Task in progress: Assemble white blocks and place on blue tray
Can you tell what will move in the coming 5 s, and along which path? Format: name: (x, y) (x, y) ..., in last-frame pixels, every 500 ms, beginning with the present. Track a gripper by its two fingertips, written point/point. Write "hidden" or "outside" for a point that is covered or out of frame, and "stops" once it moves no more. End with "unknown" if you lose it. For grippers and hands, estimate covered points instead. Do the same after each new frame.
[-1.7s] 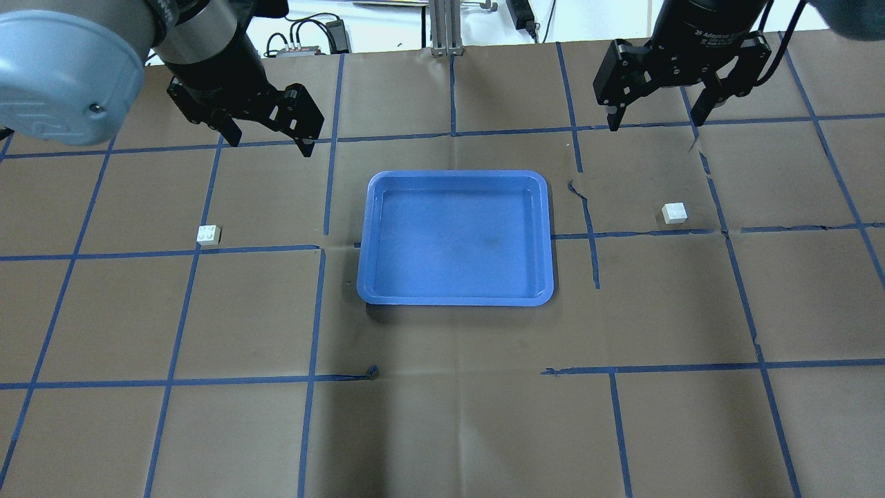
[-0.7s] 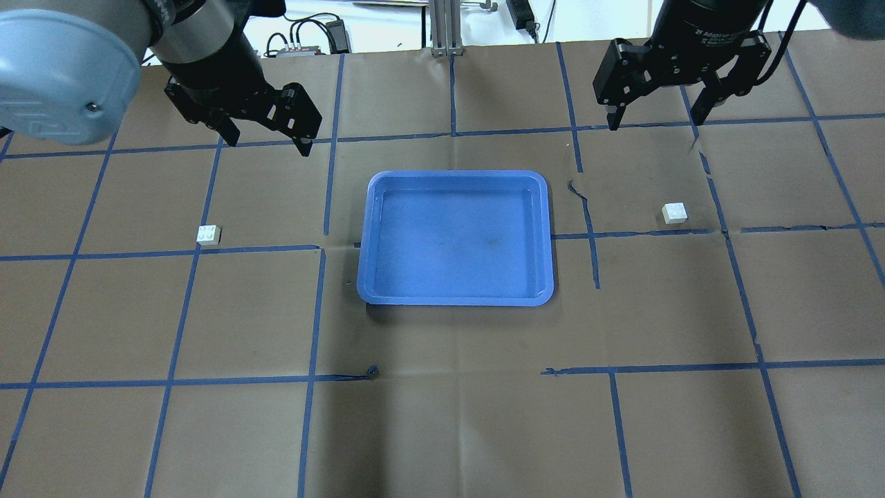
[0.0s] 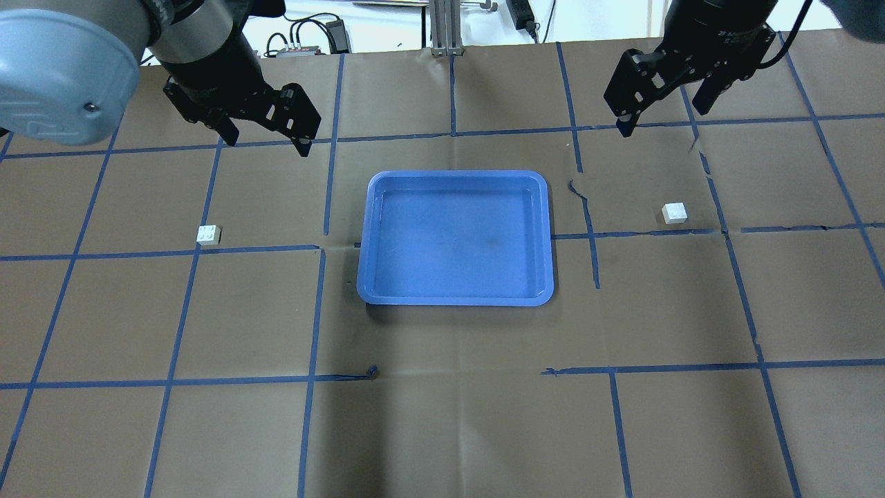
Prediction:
robot's left gripper: (239, 141)/(304, 150) (239, 140)/(304, 149) (240, 139)/(302, 154) (227, 125)/(278, 150) (194, 129)/(230, 160) (190, 141)/(205, 180) (201, 166)/(201, 206) (209, 193)/(204, 232) (212, 207)/(205, 246) (214, 219)/(206, 254) (213, 224)/(207, 247)
robot's right gripper: (625, 130)/(695, 111) (684, 135)/(725, 87) (766, 130)/(764, 75) (806, 134)/(778, 81) (772, 153)/(744, 104) (734, 196)/(715, 150) (704, 229)/(690, 186) (699, 232)/(689, 190) (695, 236)/(684, 195) (688, 233)/(677, 192) (684, 233)/(674, 192)

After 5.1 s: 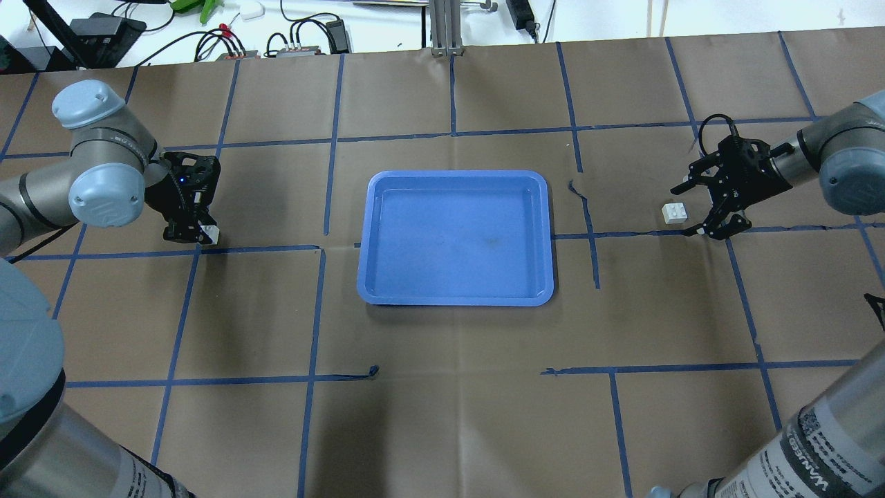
white block: (209, 235) (206, 215) (257, 188) (332, 184) (409, 212) (440, 231) (448, 238) stops
white block: (673, 213) (673, 213) (677, 208) (679, 185) (678, 168) (663, 179) (640, 194) (613, 212) (585, 220) (555, 223) (525, 226)
robot's left gripper: (212, 226)/(208, 241) (210, 208)/(207, 223) (260, 180)/(256, 195) (335, 175)/(332, 191) (412, 204)/(410, 219) (442, 223)/(442, 239) (454, 228)/(454, 243) (454, 215)/(453, 247) (430, 188)/(432, 228) (363, 160)/(375, 203) (316, 154)/(346, 192)
robot's right gripper: (684, 233)/(673, 193) (677, 225)/(671, 203) (678, 217)/(674, 201) (680, 196)/(676, 179) (679, 177)/(674, 159) (668, 188)/(663, 170) (647, 205)/(641, 187) (617, 223)/(611, 205) (588, 231)/(582, 213) (557, 234)/(552, 216) (516, 237)/(513, 220)

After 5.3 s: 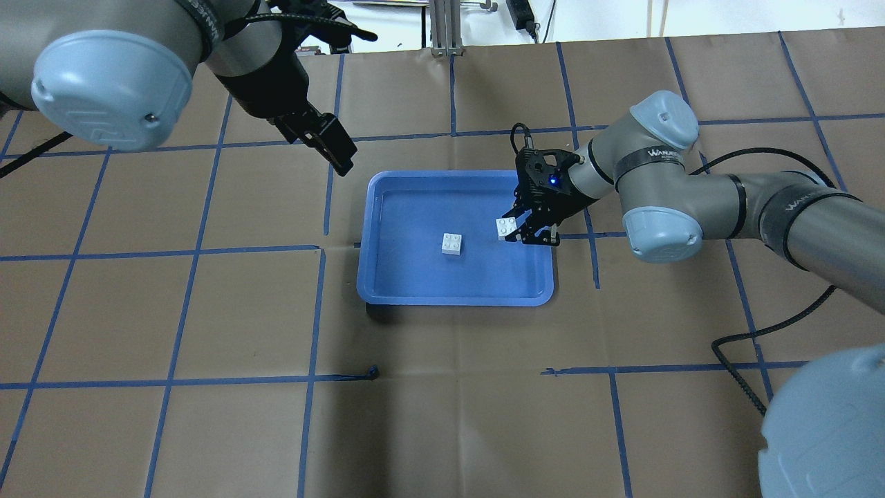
white block: (506, 228) (505, 224) (486, 225) (477, 232) (472, 237) (472, 238) stops
robot's left gripper: (298, 140)/(345, 169) (268, 133)/(329, 144) (243, 133)/(307, 139) (229, 139)/(294, 143) (199, 141)/(269, 145) stops
robot's right gripper: (508, 237)/(506, 220) (506, 234)/(504, 216) (488, 234)/(489, 217) (476, 242)/(477, 225) (472, 247)/(473, 230) stops

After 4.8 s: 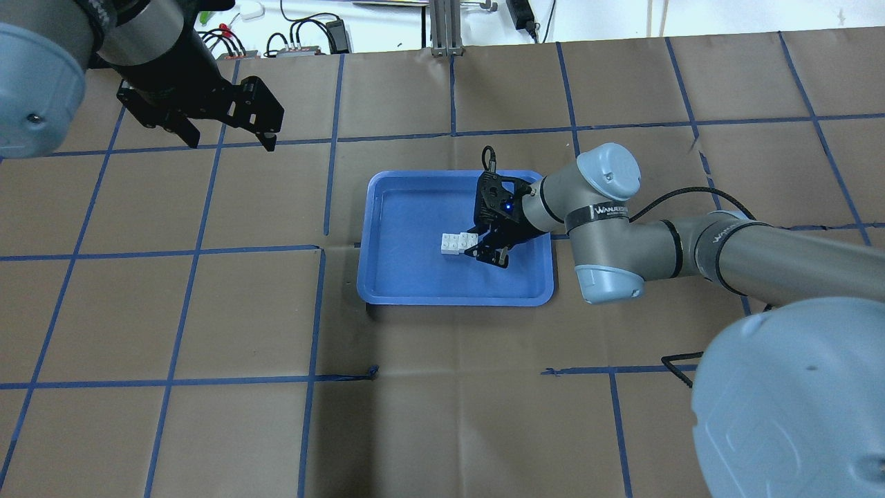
robot's right gripper: (468, 252)/(470, 235) (468, 253)/(470, 236) (468, 253)/(470, 236) (468, 254)/(470, 236) (467, 257)/(470, 233) (466, 256)/(470, 221) (476, 232)/(482, 189) (491, 221)/(497, 178) (514, 210)/(523, 166) (540, 188)/(566, 148) (567, 148)/(620, 119)

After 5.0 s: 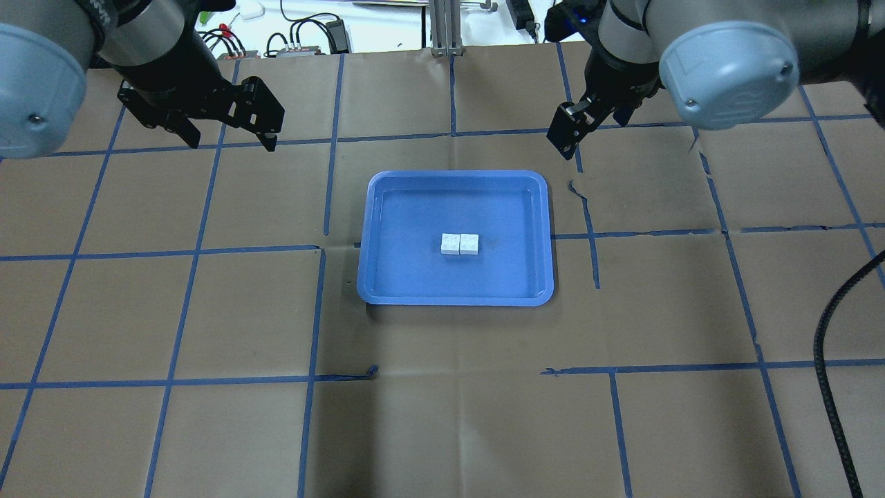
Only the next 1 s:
robot's right gripper: (566, 151)/(618, 122) (600, 106)/(669, 94) (614, 109)/(688, 104)

